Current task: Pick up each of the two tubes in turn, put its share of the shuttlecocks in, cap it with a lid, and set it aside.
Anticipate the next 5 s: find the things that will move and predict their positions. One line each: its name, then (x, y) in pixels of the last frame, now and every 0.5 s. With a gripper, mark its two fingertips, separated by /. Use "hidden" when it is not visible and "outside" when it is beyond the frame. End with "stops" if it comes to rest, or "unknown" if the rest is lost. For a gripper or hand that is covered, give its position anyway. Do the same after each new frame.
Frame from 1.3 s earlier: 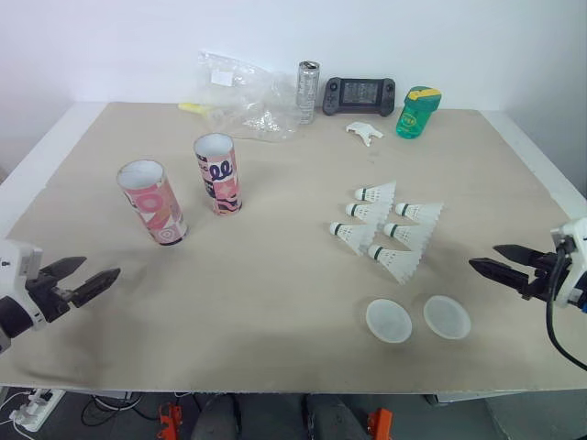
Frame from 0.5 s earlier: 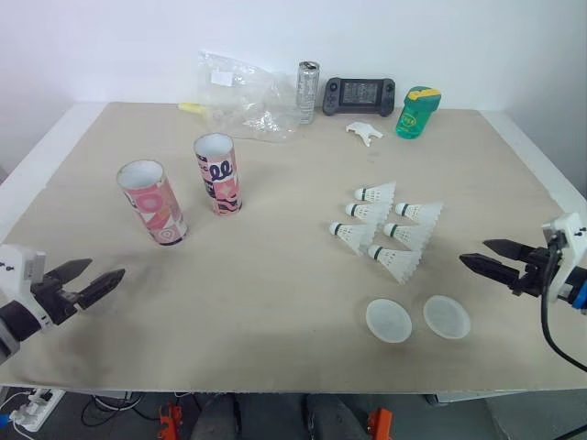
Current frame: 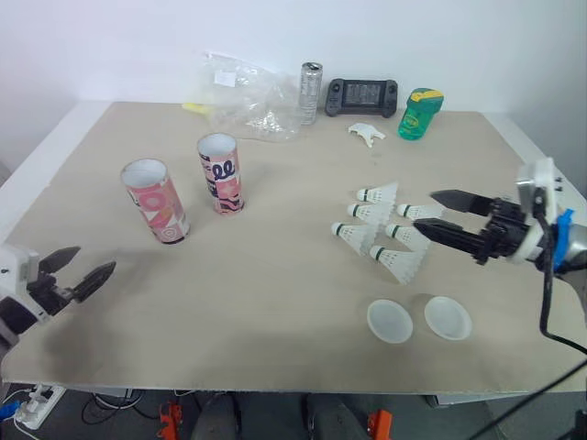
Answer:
pink tube with geometric pattern: (155, 202) (161, 198) (166, 194) (171, 191) (192, 222) (217, 260) (227, 269) stops
pink tube with navy lettering: (221, 173) (224, 173) (227, 172) (229, 171) stops
white shuttlecock: (398, 262) (400, 263) (402, 264) (404, 265) (406, 265) (404, 265) (403, 262) (408, 260) (376, 251) (296, 248) (250, 262)
white shuttlecock: (422, 214) (425, 216) (428, 218) (430, 219) (432, 220) (430, 218) (427, 216) (430, 212) (432, 205) (433, 197) hidden
left gripper: (81, 247)/(116, 262) (113, 232)/(147, 246) (146, 217)/(179, 231) (173, 205)/(205, 218) (192, 237)/(210, 259) (214, 269)/(212, 300) (222, 273)/(214, 306) stops
right gripper: (429, 194)/(413, 223) (387, 207)/(372, 240) (345, 221)/(331, 257) (311, 231)/(298, 271) (366, 240)/(349, 275) (415, 261)/(393, 288) (415, 268)/(390, 288) (409, 268)/(397, 277) (376, 262)/(371, 266) (305, 259)/(300, 266) (302, 222)/(296, 251)

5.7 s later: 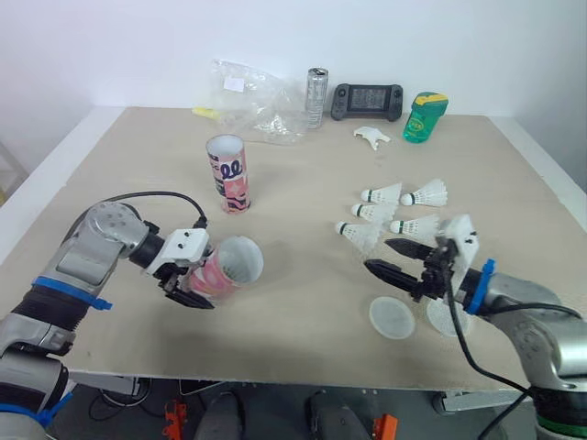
white shuttlecock: (360, 236) (357, 236) (324, 231) (271, 238) (242, 264) (238, 267) (238, 266) (238, 267) (241, 265) hidden hidden
white shuttlecock: (416, 228) (422, 230) (424, 230) hidden hidden (423, 231) (422, 229) (434, 225) (315, 239) (257, 247) (248, 257)
right gripper: (384, 241)/(363, 263) (365, 239)/(350, 252) (329, 239)/(325, 244) (284, 240)/(285, 261) (331, 229)/(330, 263) (433, 208)/(417, 226) (424, 224)/(413, 236) (427, 229)/(423, 233) (315, 251)/(310, 258) (259, 259)/(256, 266) (256, 223)/(264, 257)

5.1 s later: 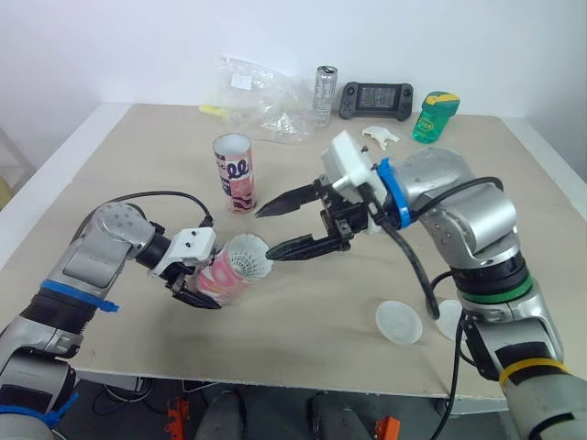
pink tube with geometric pattern: (234, 267) (236, 265) (237, 263) (255, 257) (292, 253) (304, 252) (299, 253) stops
white shuttlecock: (247, 258) (250, 256) hidden (265, 247) (296, 241) (305, 239) (301, 239) (298, 238) hidden hidden hidden
round white plastic lid: (399, 322) (400, 322) (400, 323) (402, 324) (399, 322) (397, 323) (380, 305) (320, 225) (300, 228) (298, 227) (302, 234)
left gripper: (229, 273)/(222, 307) (232, 272)/(225, 306) (234, 269)/(229, 303) (254, 266)/(253, 298) (294, 262)/(298, 293) (308, 261)/(313, 291) (304, 261)/(310, 291) (301, 261)/(307, 292) stops
right gripper: (255, 215)/(265, 256) (241, 255)/(243, 261) (247, 247)/(249, 253) (296, 229)/(301, 243) (360, 267)/(369, 298) (384, 289)/(392, 316) (367, 280)/(369, 287) (308, 196)/(310, 203) (286, 202)/(288, 209) (282, 201)/(284, 208) (290, 211)/(292, 218)

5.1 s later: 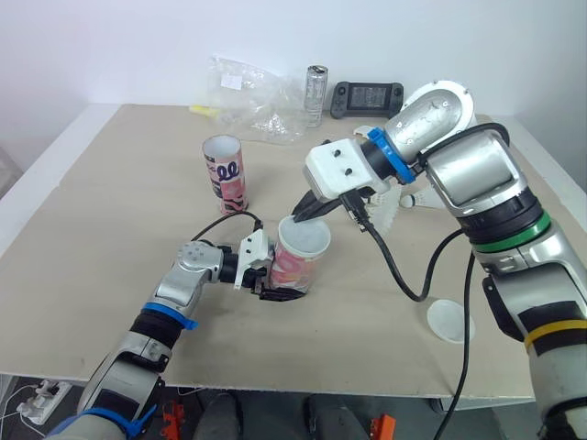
pink tube with geometric pattern: (298, 256) (297, 255) (298, 254) (297, 256) (294, 257) (293, 258) (292, 261) (289, 263) (287, 264) (287, 263) (282, 261)
round white plastic lid: (304, 236) (302, 234) (303, 234) (302, 236) (299, 236) (296, 238) (296, 241) (291, 242) (289, 242) (288, 242) (282, 238)
left gripper: (301, 263)/(305, 294) (300, 263)/(305, 294) (301, 263)/(305, 294) (300, 264)/(305, 295) (297, 265)/(302, 296) (295, 266)/(300, 297) (295, 269)/(300, 301) (292, 269)/(296, 305) (255, 271)/(260, 310) (217, 272)/(222, 314) (209, 266)/(215, 312)
right gripper: (292, 214)/(294, 221) (288, 212)/(292, 219) (292, 212)/(296, 220) (288, 203)/(296, 221) (273, 174)/(285, 209) (282, 238)/(285, 244) (307, 205)/(311, 234) (339, 222)/(335, 265) (331, 256)/(322, 296) (304, 262)/(295, 302) (284, 261)/(276, 296)

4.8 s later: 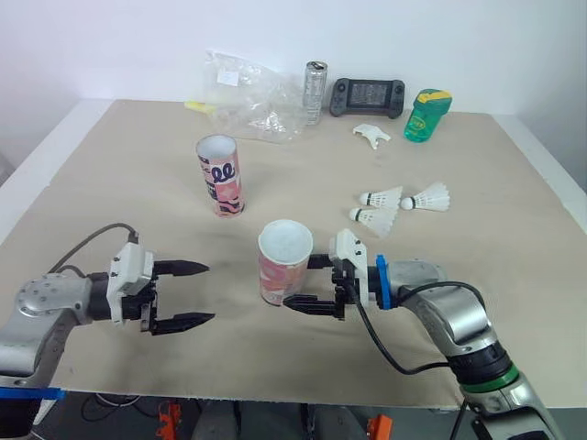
pink tube with geometric pattern: (284, 262) (278, 258) (405, 206) (553, 191) (559, 217) (559, 215) (562, 223) stops
pink tube with navy lettering: (221, 176) (219, 176) (229, 174) (226, 175) (226, 175) (228, 176) (232, 174) (234, 173) (231, 170) (229, 169) (234, 176)
round white plastic lid: (285, 241) (278, 234) (420, 174) (582, 156) (585, 187) (585, 188) hidden (585, 192) stops
left gripper: (210, 269)/(216, 315) (206, 261)/(214, 307) (264, 214)/(275, 256) (301, 203)/(315, 241) (279, 210)/(297, 242) (229, 218)/(254, 237) (208, 220)/(236, 234) (213, 206)/(240, 220) (222, 190)/(248, 203) (225, 185)/(251, 196) (230, 190)/(248, 206)
right gripper: (290, 262)/(282, 302) (276, 258)/(268, 289) (400, 211)/(383, 227) (545, 192)/(521, 199) (530, 224)/(506, 232) (478, 246)/(451, 258) (403, 245)/(378, 266) (365, 241)/(342, 266) (366, 241)/(342, 266) (369, 239)/(343, 264) (389, 231)/(360, 253)

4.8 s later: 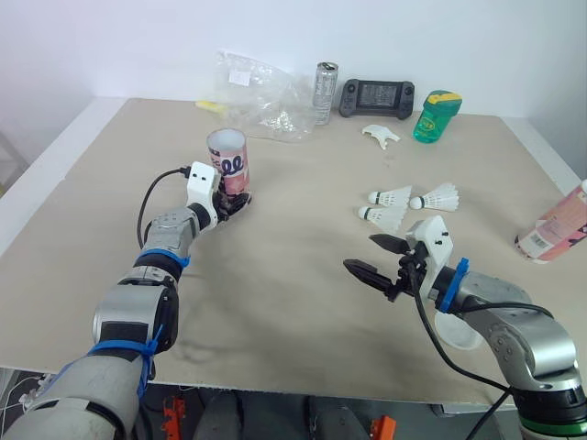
pink tube with geometric pattern: (560, 223) (560, 223) (561, 223) (561, 224) (569, 230) stops
pink tube with navy lettering: (229, 169) (242, 186) (241, 213) (239, 240) (245, 239) (245, 239) (245, 240) (246, 240) (245, 240) (243, 239) (240, 238)
white shuttlecock: (383, 218) (383, 218) (371, 220) (358, 222) (300, 213) (349, 260) (348, 267) (347, 274) (326, 260) (292, 232) (263, 211)
left gripper: (223, 184)/(249, 194) (241, 198)/(246, 223) (236, 221)/(236, 248) (231, 245)/(226, 273) (237, 244)/(232, 272) stops
right gripper: (369, 236)/(343, 262) (419, 224)/(385, 239) (388, 225)/(369, 235) (358, 226)/(353, 230) (290, 181)/(288, 190) (303, 185)/(301, 193) (324, 221)/(318, 235) (345, 257)/(335, 276) (335, 258)/(326, 275) (305, 235)/(299, 246) (278, 221)/(274, 228)

